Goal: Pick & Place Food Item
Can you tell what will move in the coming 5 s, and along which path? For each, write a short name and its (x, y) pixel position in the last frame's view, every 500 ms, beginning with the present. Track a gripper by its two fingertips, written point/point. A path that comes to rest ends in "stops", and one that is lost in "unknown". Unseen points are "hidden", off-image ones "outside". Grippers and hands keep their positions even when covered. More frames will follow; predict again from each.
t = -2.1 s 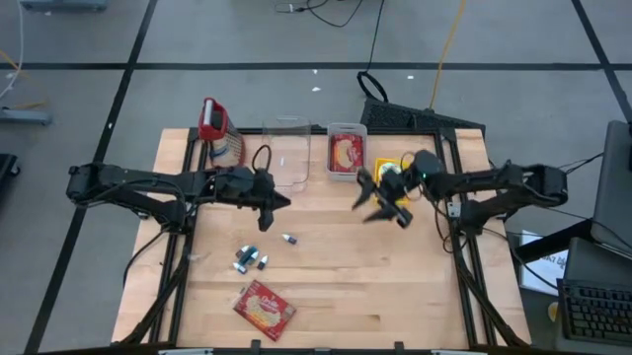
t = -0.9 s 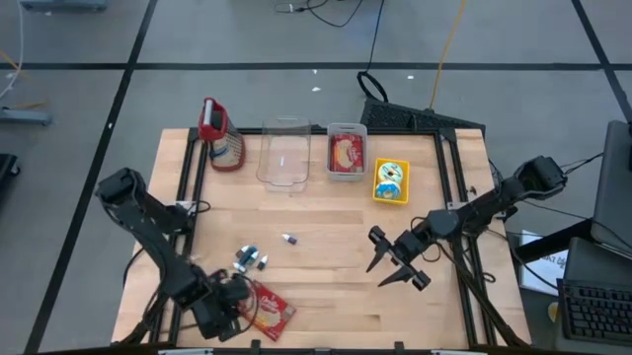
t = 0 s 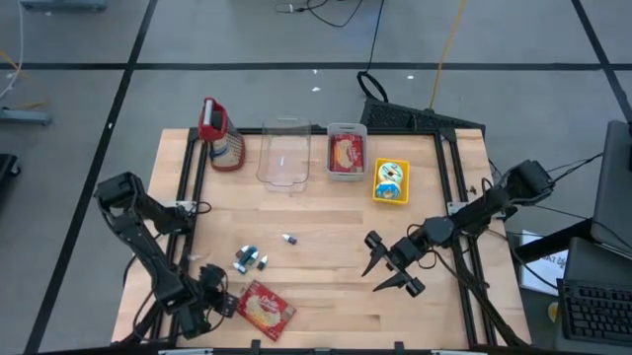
red snack packet: (264, 310) (264, 310) (264, 310) (264, 310) (264, 310) (267, 310) (274, 311) (282, 312) (290, 307) (282, 297) (282, 297)
robot's left gripper: (221, 297)/(228, 300) (229, 302)/(235, 305) (231, 307)/(237, 311) (231, 307)/(237, 310) (231, 306)/(237, 310) (235, 307)/(235, 307) (237, 304)/(237, 304) (252, 307)/(252, 307) (281, 302)/(281, 302) (293, 287)/(293, 287) (275, 302)/(280, 312)

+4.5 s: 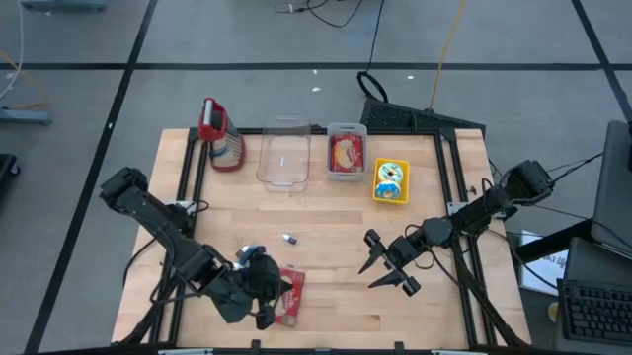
red snack packet: (282, 297) (282, 297) (282, 297) (283, 297) (283, 297) (283, 298) (284, 297) (290, 286) (296, 274) (302, 263) (304, 260)
robot's left gripper: (293, 287)/(293, 287) (275, 302)/(280, 312) (272, 291)/(279, 305) (273, 267)/(283, 276) (276, 266)/(286, 276) (279, 269)/(288, 280) (282, 273)/(289, 282) (287, 277)/(288, 278) (294, 261)/(294, 261) (302, 249)/(302, 249) (304, 245)/(304, 245)
robot's right gripper: (369, 286)/(360, 275) (369, 287)/(360, 275) (369, 287)/(360, 275) (369, 287)/(360, 275) (368, 287)/(360, 275) (368, 287)/(360, 275) (368, 287)/(359, 275) (368, 287)/(359, 275) (366, 285)/(357, 273) (339, 253)/(338, 240) (322, 253)/(322, 236)

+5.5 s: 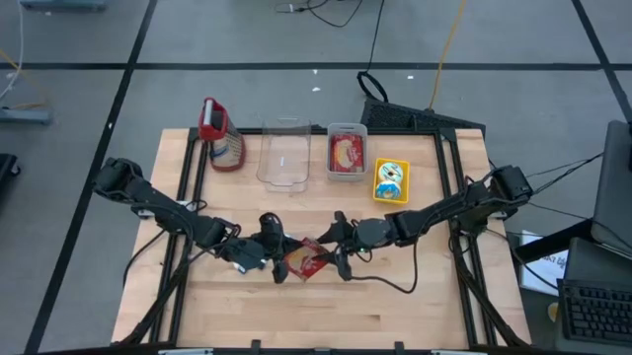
red snack packet: (305, 258) (306, 257) (310, 255) (322, 255) (330, 253) (340, 252) (344, 247) (344, 212) (346, 165) (348, 149) (348, 153)
robot's left gripper: (304, 243)/(304, 243) (304, 244)/(304, 244) (305, 244)/(305, 245) (311, 252)/(311, 253) (303, 255)/(302, 256) (283, 241)/(282, 244) (285, 213)/(285, 216) (261, 197)/(260, 199) stops
robot's right gripper: (313, 257)/(313, 243) (311, 247)/(311, 244) (314, 246)/(314, 245) (325, 244)/(325, 244) (330, 243)/(330, 243) (343, 247)/(343, 247) (347, 244)/(347, 244) (343, 218)/(343, 218) (347, 155)/(347, 155) (348, 134)/(348, 134) (350, 139)/(350, 139)

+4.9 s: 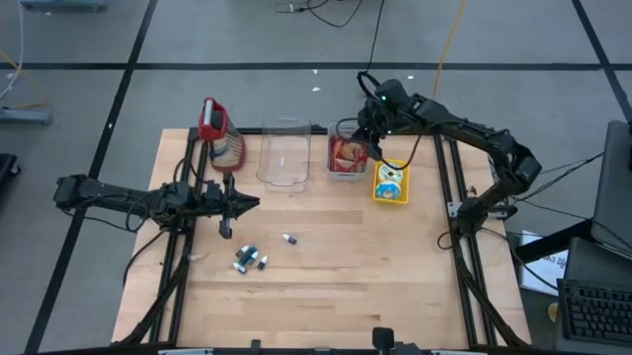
robot's right gripper: (350, 139)/(350, 139) (346, 153)/(346, 153) (345, 159)/(345, 159) (341, 139)/(342, 138) (342, 141)/(343, 136) (340, 144)/(342, 135) (335, 149)/(337, 139) (337, 133)/(342, 123) (349, 133)/(355, 125) (346, 137)/(352, 130) (381, 132)/(386, 128)

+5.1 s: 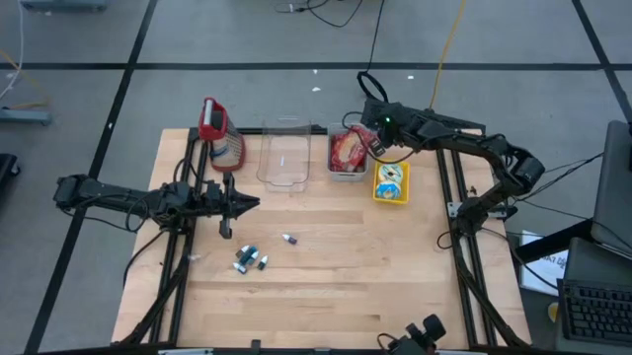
robot's left gripper: (259, 200)/(259, 202) (259, 200)/(259, 202) (259, 200)/(259, 202) (259, 200)/(259, 202) (259, 200)/(259, 202) (259, 200)/(259, 202) (259, 199)/(259, 202) (260, 203)/(260, 206) (254, 243)/(255, 251) (234, 245)/(239, 251) (235, 247)/(240, 253)
robot's right gripper: (382, 134)/(387, 130) (361, 129)/(365, 125) (354, 128)/(358, 124) (333, 166)/(334, 161) (328, 197)/(326, 191) (357, 206)/(355, 200) (375, 207)/(373, 200) stops

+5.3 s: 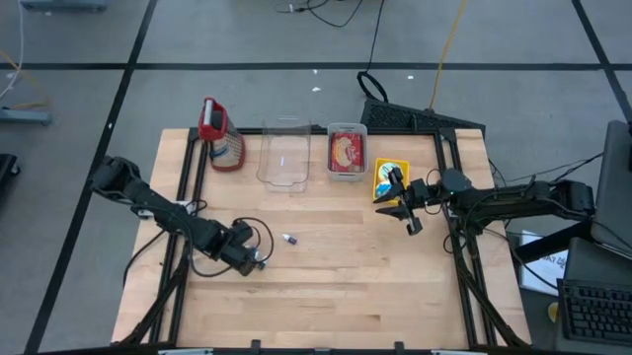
small bottle with white cap: hidden hidden hidden (249, 248) (253, 232) (267, 209) (274, 197) hidden (277, 163) stops
robot's left gripper: (237, 248)/(242, 254) (235, 250)/(239, 256) (238, 251)/(243, 257) (240, 252)/(242, 254) (253, 235)/(255, 238) (270, 211)/(271, 214) (275, 184)/(277, 186) (277, 163)/(279, 165) (276, 164)/(278, 165) (277, 171)/(279, 173) (277, 167)/(281, 170)

